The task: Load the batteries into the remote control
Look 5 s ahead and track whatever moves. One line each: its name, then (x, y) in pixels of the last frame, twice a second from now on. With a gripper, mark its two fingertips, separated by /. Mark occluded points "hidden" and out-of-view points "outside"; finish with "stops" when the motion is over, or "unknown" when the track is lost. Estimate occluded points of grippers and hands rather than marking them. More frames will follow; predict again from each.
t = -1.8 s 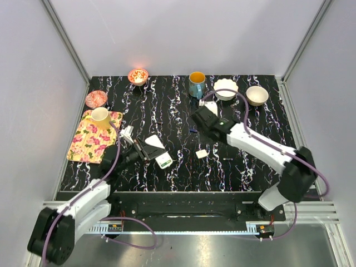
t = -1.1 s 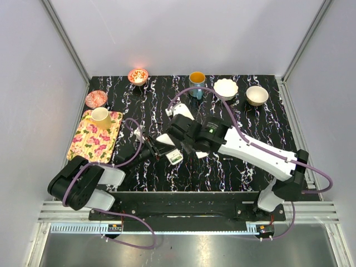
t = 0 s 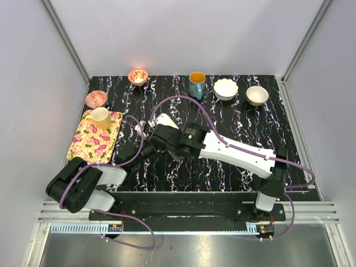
white remote control: (171, 145) (171, 145) (171, 145) (171, 145) (172, 144) (172, 144) (172, 144) (172, 144) (172, 144) (172, 143) (171, 137)
robot's left gripper: (179, 143)/(179, 142) (179, 142)/(179, 141) (179, 142)/(179, 141) (178, 142)/(179, 141) (179, 142)/(179, 141) (179, 142)/(179, 141) (179, 142)/(179, 141) (179, 142)/(179, 141) (179, 142)/(179, 141) (179, 142)/(179, 141) (178, 135)/(178, 134)
robot's right gripper: (179, 151)/(186, 144) (179, 155)/(186, 148) (178, 154)/(185, 148) (178, 153)/(185, 146) (178, 152)/(185, 146) (178, 152)/(185, 146) (178, 152)/(185, 146) (177, 153)/(187, 145) (175, 150)/(186, 141) (193, 129)/(207, 127) (190, 130)/(200, 134)

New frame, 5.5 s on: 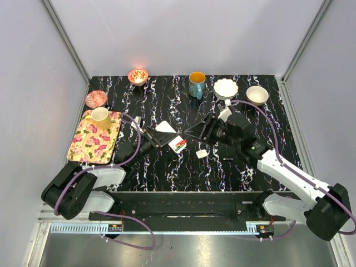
robot's right gripper: (185, 131)/(192, 135) (186, 136)/(192, 140) (185, 139)/(191, 142) (185, 137)/(192, 141) (184, 137)/(189, 142) (184, 137)/(187, 143) (184, 136)/(187, 143) (184, 137)/(186, 143) (183, 137)/(185, 143) stops

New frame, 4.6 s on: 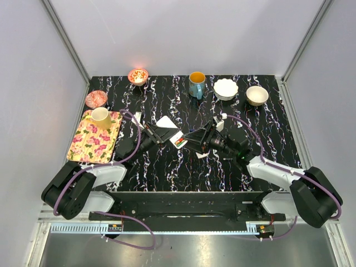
white remote control: (172, 132) (173, 131) (174, 130) (174, 130) (174, 130) (173, 134) (171, 141) (167, 148) (164, 151) stops
red battery: (180, 140) (180, 140) (181, 139) (181, 139) (181, 139) (181, 142) (178, 150) (173, 158) (170, 161) stops
robot's left gripper: (179, 130)/(179, 129) (180, 128)/(179, 128) (181, 127)/(181, 126) (181, 128)/(181, 127) (181, 128)/(181, 127) (180, 131)/(180, 130) (177, 139)/(177, 139) (173, 146)/(174, 146) (170, 150)/(170, 149) stops
robot's right gripper: (182, 137)/(184, 143) (182, 136)/(183, 142) (182, 136)/(182, 140) (182, 137)/(182, 139) (183, 137)/(186, 141) (183, 129)/(192, 135) (204, 140)/(218, 144) (215, 144)/(234, 144) (208, 148)/(225, 144) (198, 155)/(213, 148) (196, 156)/(210, 150)

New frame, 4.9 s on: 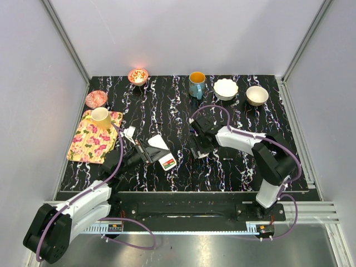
robot's right gripper: (196, 156)/(211, 150) (197, 157)/(210, 151) (197, 156)/(209, 151) (196, 157)/(207, 152) (196, 157)/(207, 153) (194, 158)/(208, 153) (199, 163)/(211, 157) (199, 163)/(211, 156) (197, 162)/(208, 156) stops

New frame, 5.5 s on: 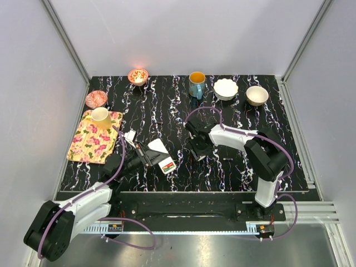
white remote control: (162, 156) (162, 156) (167, 145) (171, 147) (174, 148) (175, 149) (175, 149) (176, 150) (176, 150) stops
red battery: (167, 166) (169, 166) (173, 154) (177, 155) hidden hidden hidden hidden hidden hidden hidden
white battery cover: (200, 156) (200, 156) hidden (189, 160) (187, 159) (188, 159) (189, 159) (188, 160) stops
robot's left gripper: (169, 154)/(169, 154) (169, 154)/(169, 154) (173, 143)/(173, 142) (180, 145)/(180, 144) (182, 146)/(182, 145) (184, 148)/(184, 147) (184, 147)/(184, 147) (184, 148)/(184, 147) stops
robot's right gripper: (197, 159)/(206, 155) (198, 159)/(206, 155) (196, 153)/(205, 148) (187, 162)/(196, 156) (184, 162)/(193, 156) (185, 162)/(193, 156) (186, 162)/(194, 156) (185, 164)/(194, 157) (185, 164)/(194, 158) (186, 165)/(194, 159) (185, 166)/(193, 161)

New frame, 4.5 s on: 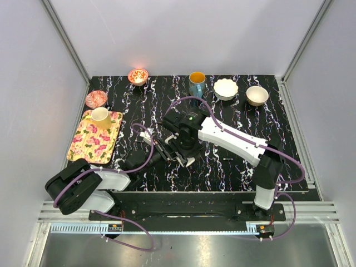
white remote control: (177, 151) (178, 151) (180, 152) (180, 152) (181, 152) (181, 152) (182, 152) (182, 152) (182, 153) (182, 148) (183, 146)
robot's right gripper: (185, 165)/(194, 159) (185, 166)/(193, 161) (186, 165)/(195, 159) (187, 164)/(196, 159) (187, 164)/(196, 159) (187, 163)/(196, 158) (186, 163)/(196, 158) (183, 160)/(197, 153) (177, 153)/(195, 146) (188, 144)/(203, 145) (183, 146)/(192, 148)

